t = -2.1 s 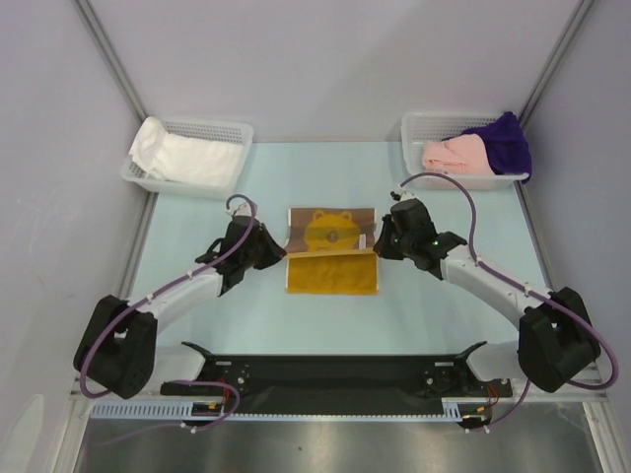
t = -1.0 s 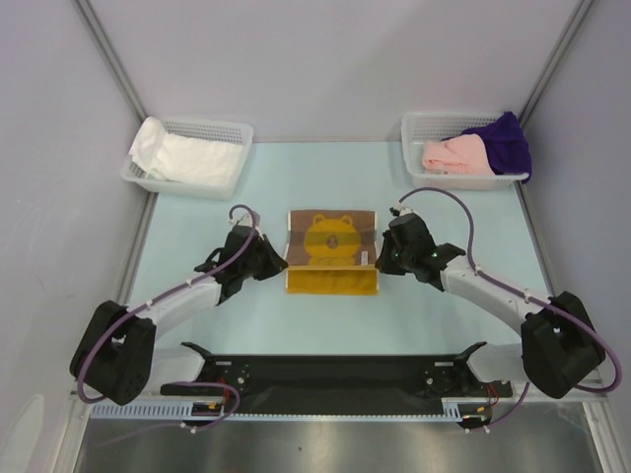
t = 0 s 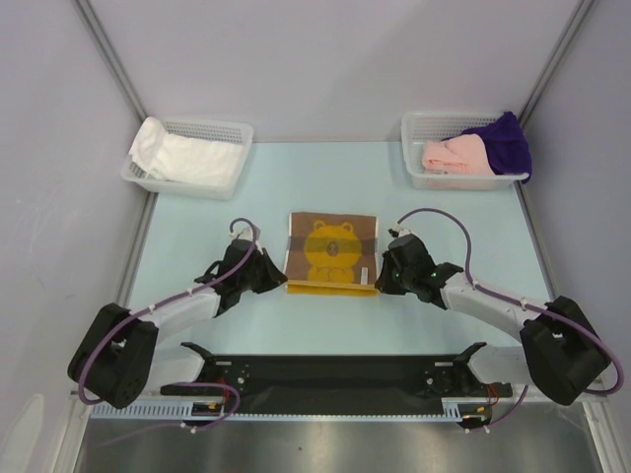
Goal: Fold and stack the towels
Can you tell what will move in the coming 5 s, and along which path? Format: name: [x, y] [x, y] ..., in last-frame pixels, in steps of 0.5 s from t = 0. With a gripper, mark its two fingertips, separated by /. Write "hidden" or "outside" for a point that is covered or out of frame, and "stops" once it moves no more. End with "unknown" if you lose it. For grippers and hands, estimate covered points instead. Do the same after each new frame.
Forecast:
robot's left gripper: [284, 277]/[284, 277] [285, 282]/[285, 282] [285, 278]/[285, 278] [285, 279]/[285, 279] [286, 285]/[286, 285] [272, 275]/[282, 272] [319, 216]/[319, 216] [316, 223]/[316, 223] [313, 221]/[313, 221] [305, 218]/[305, 218] [306, 218]/[306, 218]
robot's right gripper: [378, 285]/[378, 285] [377, 288]/[377, 288] [379, 284]/[379, 284] [379, 282]/[379, 282] [379, 289]/[379, 289] [380, 287]/[393, 288] [338, 218]/[338, 218] [324, 212]/[324, 212] [336, 211]/[336, 211] [347, 208]/[347, 208] [323, 202]/[323, 202]

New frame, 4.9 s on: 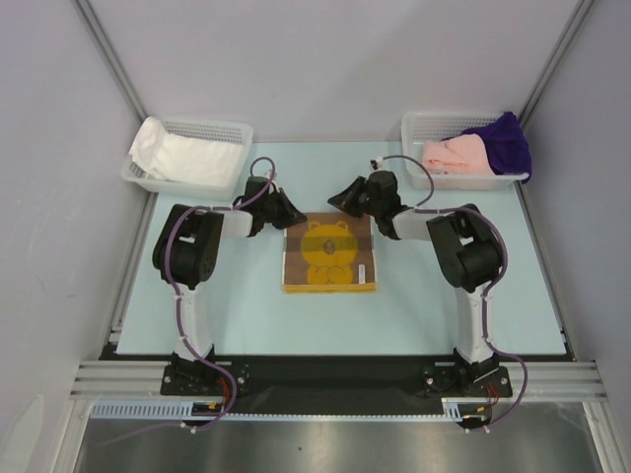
robot's left gripper: [306, 218]/[306, 218] [306, 219]/[306, 219] [306, 219]/[306, 219] [299, 218]/[299, 218] [288, 216]/[289, 215] [280, 209]/[284, 206] [283, 212]/[288, 210] [283, 214]/[289, 211] [286, 213]/[290, 211] stops
robot's right gripper: [330, 201]/[330, 201] [317, 217]/[317, 217] [343, 213]/[343, 213] [358, 212]/[358, 212] [359, 212]/[359, 212] [360, 205]/[361, 205] [372, 200]/[374, 201] [373, 214]/[378, 216] [371, 210]/[376, 212] [370, 211]/[373, 212] [371, 206]/[371, 206]

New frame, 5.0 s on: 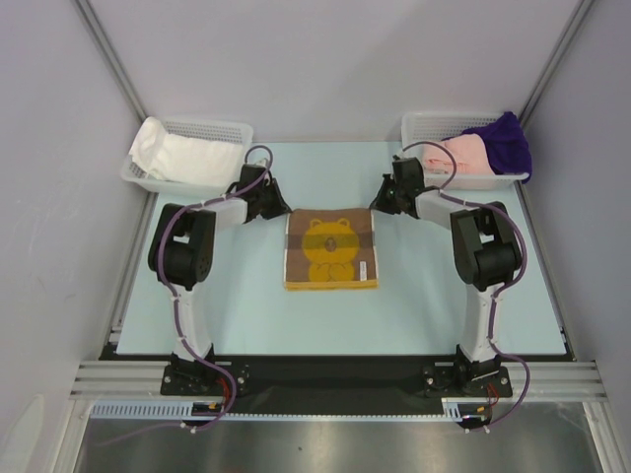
brown and yellow bear towel: [330, 249] [330, 248] [330, 252] [330, 256] [330, 260] [331, 262] stops
robot's left gripper: [291, 210]/[291, 210] [289, 204]/[289, 204] [289, 218]/[289, 218] [285, 235]/[285, 235] [283, 242]/[283, 242] [282, 254]/[282, 254] [281, 263]/[281, 263] [281, 265]/[281, 265] [281, 269]/[281, 269] [276, 269]/[279, 269] [285, 255]/[287, 255]
robot's right gripper: [371, 206]/[371, 206] [375, 203]/[375, 203] [378, 216]/[378, 216] [380, 235]/[380, 235] [380, 246]/[380, 246] [381, 259]/[381, 259] [382, 267]/[382, 267] [381, 269]/[381, 269] [382, 272]/[382, 272] [383, 272]/[386, 273] [380, 264]/[380, 264]

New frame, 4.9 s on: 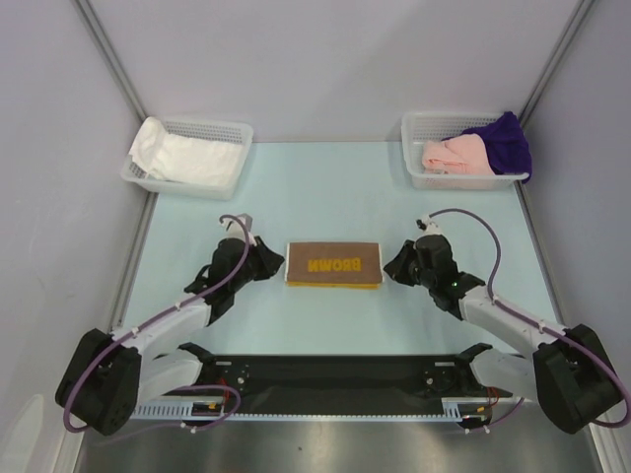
brown and yellow bear towel: [333, 265] [335, 266] [337, 267] [337, 267] [336, 266] [335, 266] [327, 255] [305, 215] [278, 184] [252, 169] [225, 156]
robot's left gripper: [281, 258]/[282, 258] [306, 273]/[307, 273] [308, 274]/[309, 274] [288, 260]/[301, 256] [281, 262]/[294, 258] [298, 259]/[308, 255] [300, 245]/[300, 245] [280, 194]/[280, 194] [255, 158]/[255, 158] [228, 136]/[228, 136] [192, 129]/[192, 129]
robot's right gripper: [384, 268]/[385, 268] [332, 267]/[332, 267] [352, 279]/[352, 279] [359, 275]/[359, 275] [361, 272]/[361, 272] [363, 272]/[363, 272] [361, 256]/[368, 260] [363, 200]/[375, 204] [363, 208]/[375, 210] [348, 219]/[359, 220] [342, 219]/[353, 220]

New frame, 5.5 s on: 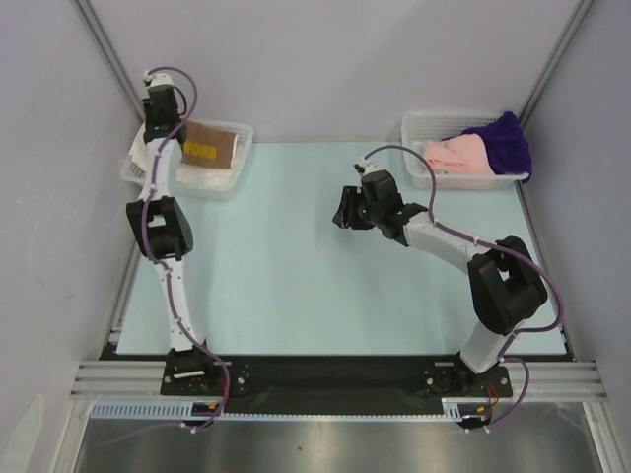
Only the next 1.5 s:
robot's left gripper: [157, 127]/[168, 125] [162, 146]/[185, 138] [227, 136]/[253, 130] [286, 185]/[314, 189]
robot's right gripper: [334, 220]/[345, 220] [330, 226]/[341, 225] [340, 219]/[368, 217] [378, 201]/[409, 205]

